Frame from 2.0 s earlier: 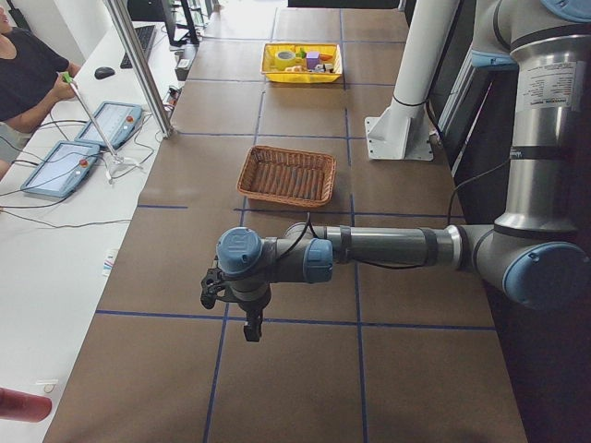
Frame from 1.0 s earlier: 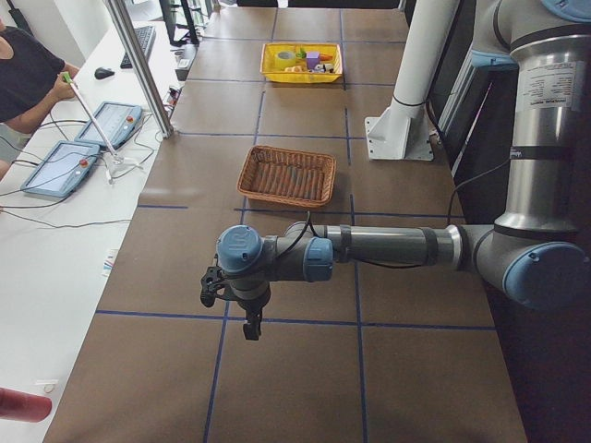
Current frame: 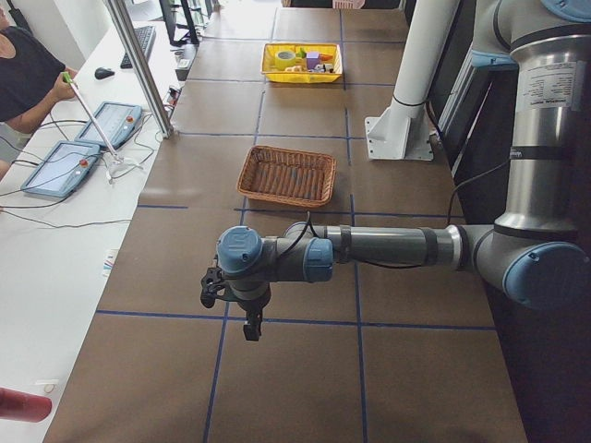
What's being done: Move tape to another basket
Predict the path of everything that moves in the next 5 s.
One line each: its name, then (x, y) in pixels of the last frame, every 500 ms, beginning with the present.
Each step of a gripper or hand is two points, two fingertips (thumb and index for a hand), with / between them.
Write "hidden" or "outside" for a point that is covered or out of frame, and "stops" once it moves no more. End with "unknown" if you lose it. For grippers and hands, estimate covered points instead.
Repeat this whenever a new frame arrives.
robot's right gripper: (297, 3)/outside (297, 3)/outside (291, 1)/outside (285, 6)/(285, 0) (286, 23)/(287, 17) (285, 41)/(286, 33) (283, 50)/(284, 43) (285, 56)/(286, 48) (287, 59)/(287, 51) stops

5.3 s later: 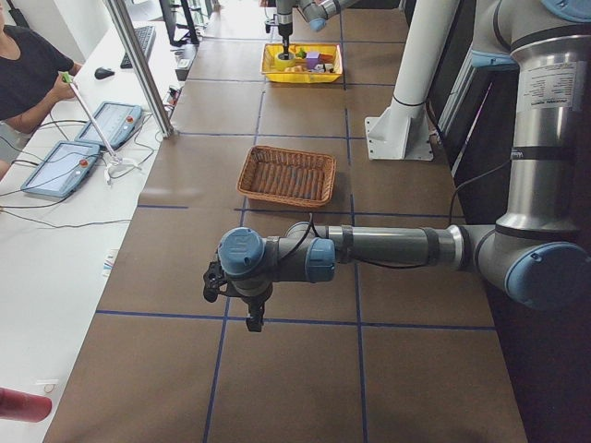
yellow tape roll: (284, 61) (282, 51) (277, 43) (271, 40) (275, 44) (278, 49) (294, 52) (311, 55) (327, 58) (333, 55) (338, 54)
hand on the left: (66, 78)/(74, 85) (66, 78)/(74, 85) (66, 78)/(74, 85) (66, 78)/(74, 85) (66, 78)/(74, 85) (66, 78)/(74, 85) (67, 78)/(74, 85) (67, 78)/(74, 86) (67, 77)/(73, 84) (50, 49)/(55, 55) (35, 26)/(37, 29)
robot's left gripper: (261, 323)/(265, 289) (261, 322)/(265, 288) (261, 320)/(265, 286) (251, 298)/(258, 265) (244, 253)/(250, 222) (255, 215)/(256, 186) (262, 174)/(256, 146) (276, 137)/(265, 110) (304, 95)/(292, 70) (313, 71)/(297, 49) (326, 64)/(310, 44)
robot's right gripper: (288, 62)/(288, 58) (285, 55)/(285, 53) (279, 43)/(280, 42) (273, 45)/(274, 45) (275, 54)/(276, 56) (282, 61)/(283, 63) (294, 62)/(295, 65) (309, 66)/(310, 70) (333, 71)/(334, 75) (339, 69)/(340, 73) (342, 68)/(343, 71)

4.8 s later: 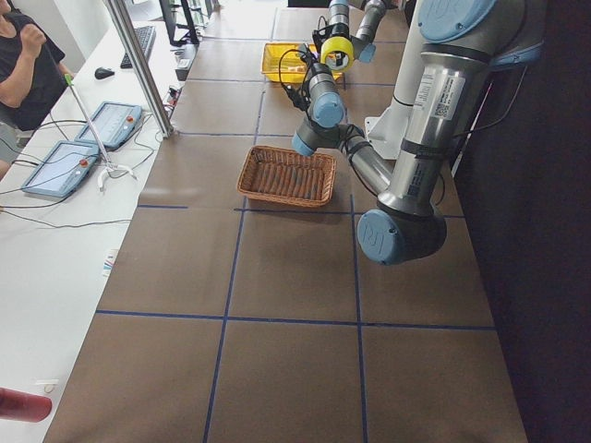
yellow tape roll: (337, 54) (339, 54) (342, 54) (342, 55) (342, 55) (342, 56) (339, 58) (335, 61) (330, 64) (322, 76) (309, 99)
hand on the left: (39, 30)/(42, 35) (28, 17)/(27, 18) (17, 5)/(12, 2) (16, 5)/(10, 2) (16, 6)/(9, 3) outside outside outside outside outside outside
robot's left gripper: (321, 66)/(305, 46) (331, 60)/(315, 41) (336, 57)/(320, 38) (339, 57)/(322, 38) (340, 56)/(323, 38) (340, 55)/(324, 38) (335, 49)/(329, 43) (334, 47)/(331, 44) (327, 52)/(324, 48) (314, 68)/(311, 64) (299, 87)/(297, 82)
robot's right gripper: (341, 67)/(342, 71) (344, 69)/(345, 73) (345, 69)/(346, 73) (345, 69)/(346, 73) (345, 69)/(347, 73) (346, 69)/(347, 73) (345, 66)/(348, 75) (344, 59)/(349, 77) (341, 60)/(345, 78) (315, 58)/(316, 73) (281, 62)/(280, 65)

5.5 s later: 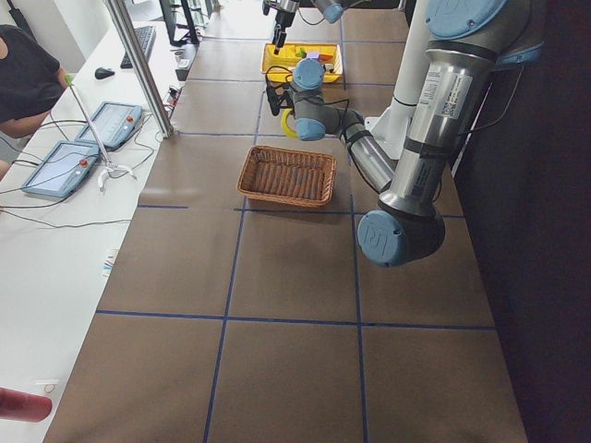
yellow tape roll: (295, 123) (296, 146) (298, 168) (289, 176) (283, 181) (283, 181) hidden hidden hidden hidden (283, 181)
robot's left gripper: (294, 113)/(293, 108) (299, 143)/(299, 139) (299, 164)/(300, 160) (289, 173)/(290, 170) (285, 175)/(289, 162) (275, 172)/(282, 155) (262, 194)/(271, 173) (261, 246)/(270, 221) (258, 294)/(268, 264) (261, 323)/(270, 290) (262, 331)/(270, 297)
robot's right gripper: (277, 57)/(275, 49) (279, 44)/(276, 35) (278, 33)/(275, 24) (277, 25)/(274, 18) (278, 22)/(275, 16) (283, 19)/(279, 12) (295, 11)/(291, 6) (298, 10)/(296, 3) stops

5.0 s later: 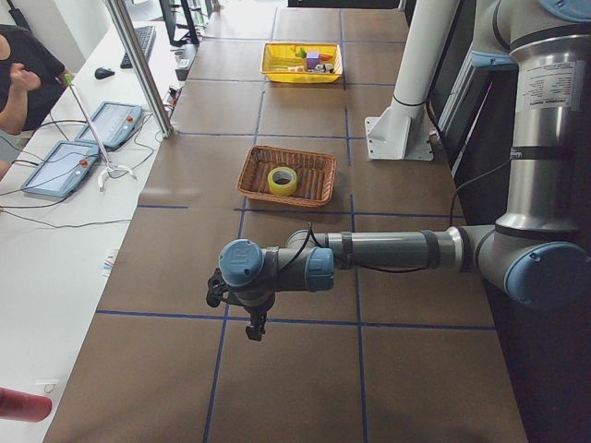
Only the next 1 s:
hand on the left: (22, 66)/(36, 78) (41, 71)/(53, 82) (60, 77)/(69, 86)

